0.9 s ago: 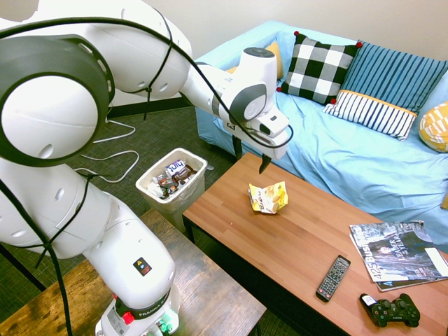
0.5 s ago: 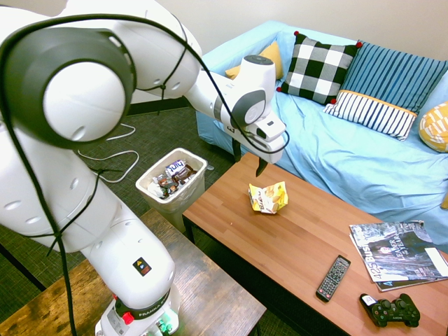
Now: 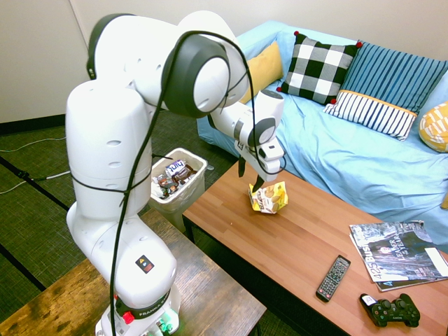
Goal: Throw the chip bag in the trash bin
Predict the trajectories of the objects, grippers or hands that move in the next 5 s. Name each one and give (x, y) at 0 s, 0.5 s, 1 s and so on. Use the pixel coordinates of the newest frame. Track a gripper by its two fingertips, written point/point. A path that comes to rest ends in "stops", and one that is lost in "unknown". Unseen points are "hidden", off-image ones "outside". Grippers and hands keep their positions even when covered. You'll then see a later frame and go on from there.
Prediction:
yellow chip bag: (268, 198) (268, 198) (269, 199) (270, 200) (270, 202) (270, 205) (270, 205) (259, 188) (218, 157) (190, 149) (184, 157)
gripper: (255, 188)/(242, 174) (254, 203)/(243, 189) (260, 206)/(249, 193) (261, 205)/(250, 193) (263, 203)/(253, 192) (262, 203)/(256, 196) (261, 200)/(260, 198) (254, 181)/(253, 181) (208, 150)/(208, 150) (177, 149)/(177, 149) (162, 160)/(162, 160)

